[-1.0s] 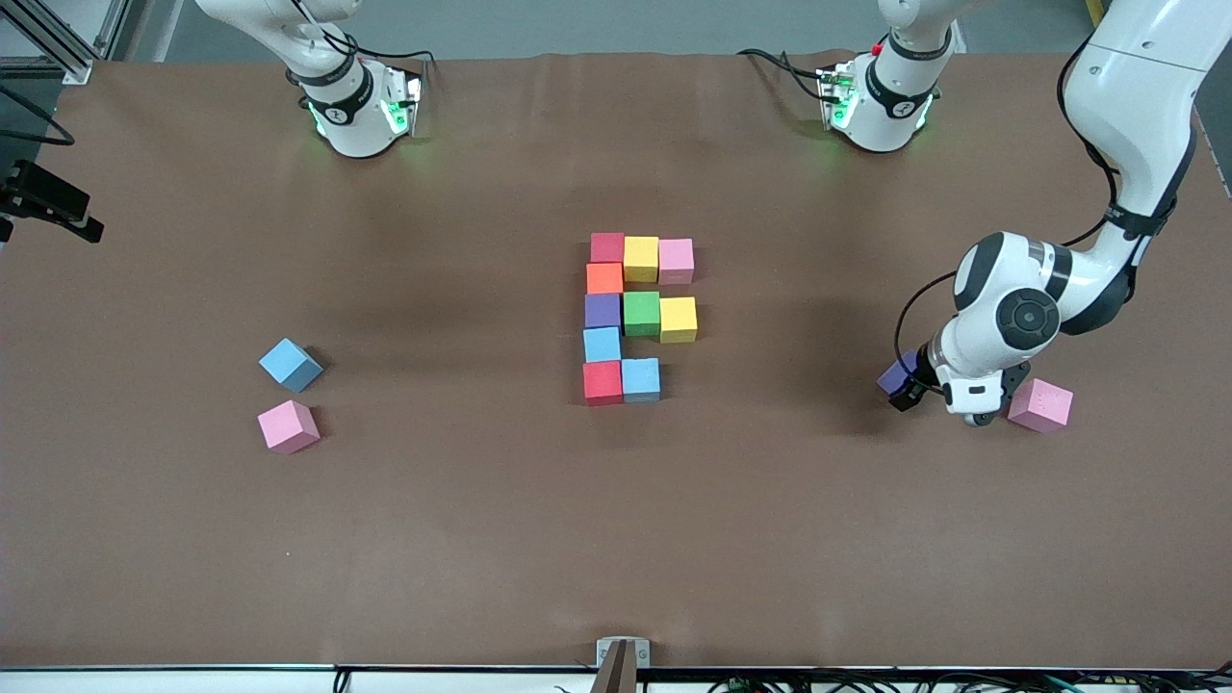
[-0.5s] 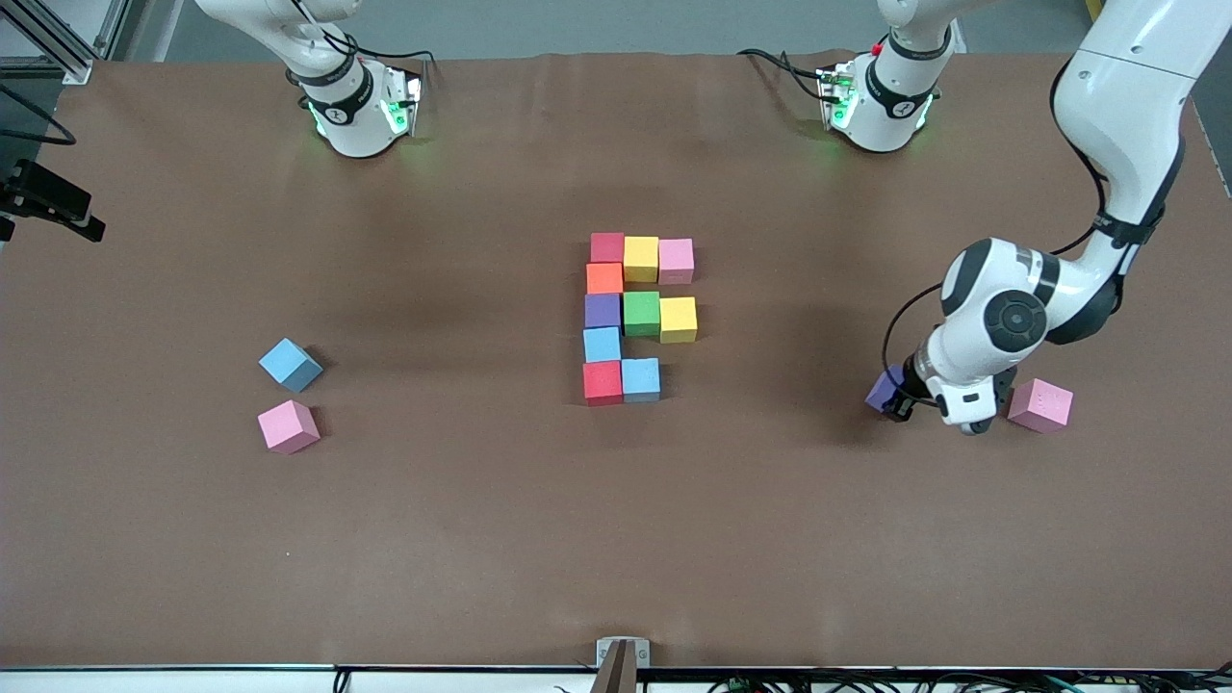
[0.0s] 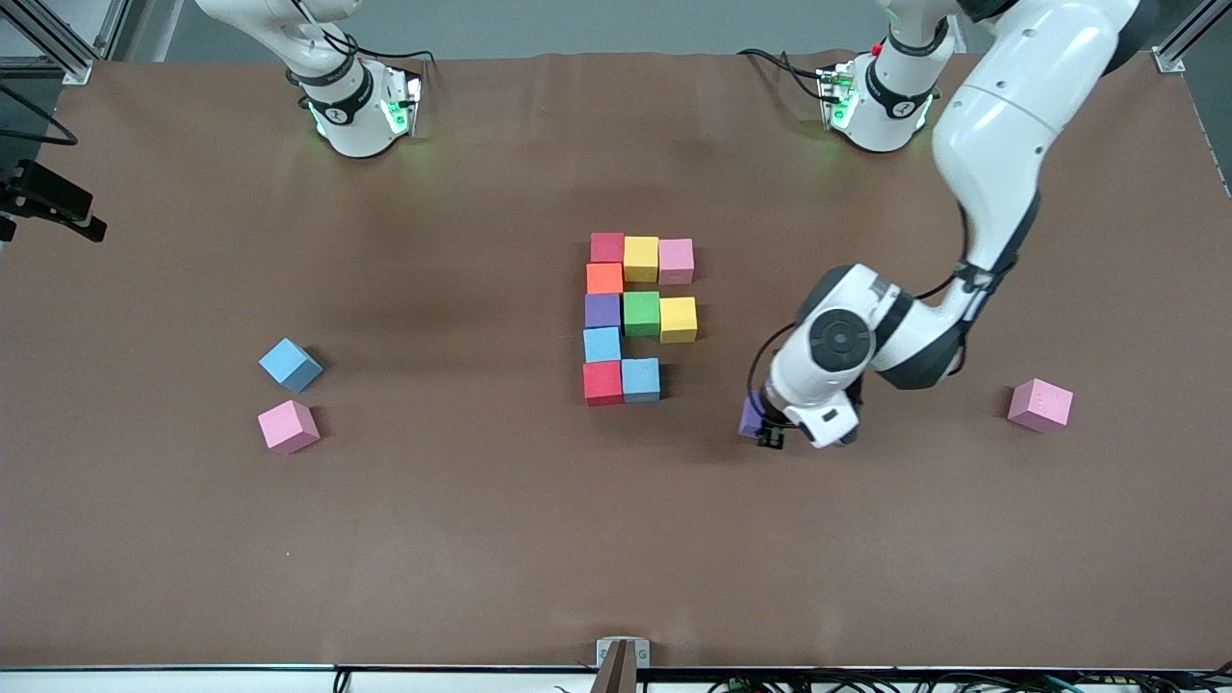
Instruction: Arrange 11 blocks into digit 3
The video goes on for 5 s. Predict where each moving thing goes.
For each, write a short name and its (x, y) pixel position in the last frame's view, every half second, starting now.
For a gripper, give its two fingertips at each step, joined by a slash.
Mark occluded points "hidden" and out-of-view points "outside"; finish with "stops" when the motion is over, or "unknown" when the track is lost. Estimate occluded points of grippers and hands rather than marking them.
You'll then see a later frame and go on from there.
purple block: (758, 416) (706, 398) (685, 385) stops
robot's left gripper: (765, 435)/(770, 403) (714, 414)/(711, 382) (690, 399)/(687, 367) (687, 403)/(683, 372) (680, 401)/(677, 370) (682, 400)/(679, 369) (680, 396)/(677, 366) (680, 396)/(677, 365) (680, 404)/(676, 355) (679, 395)/(680, 341) (776, 418)/(799, 363)

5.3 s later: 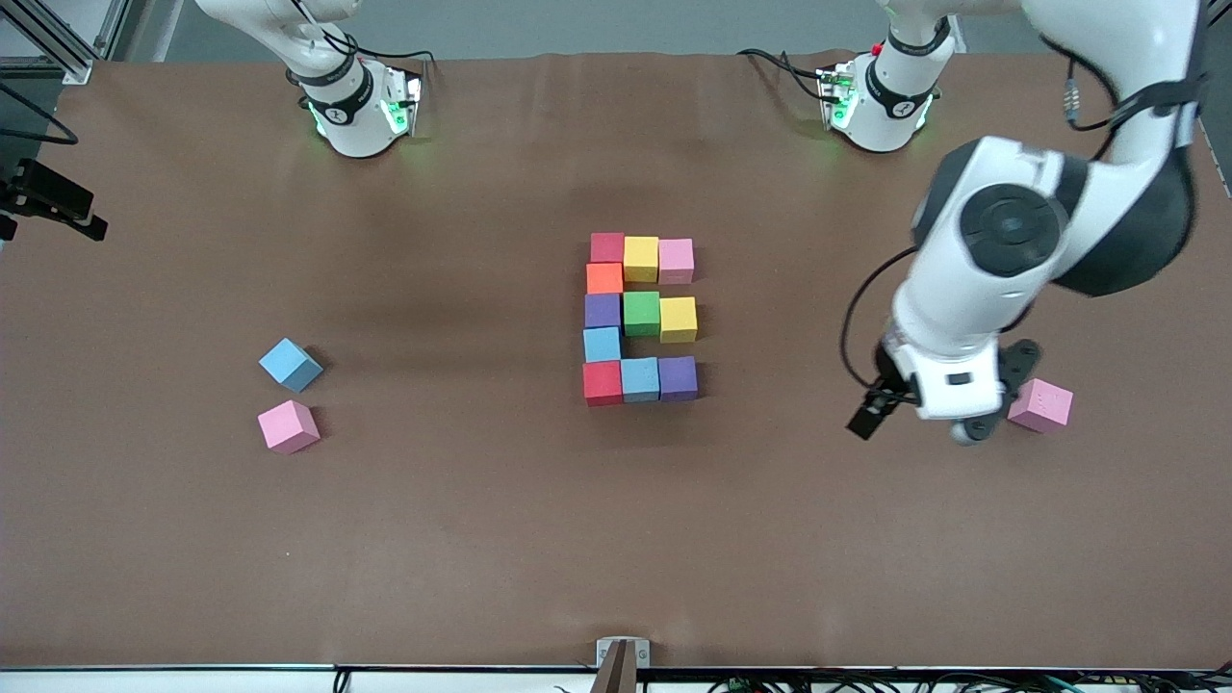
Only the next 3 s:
robot's left gripper: (864, 427)/(902, 375) (987, 384)/(1050, 345) (1066, 285)/(1152, 269) (1060, 225)/(1141, 219) (1031, 217)/(1112, 214) (1030, 227)/(1111, 226) (1040, 227)/(1122, 231)

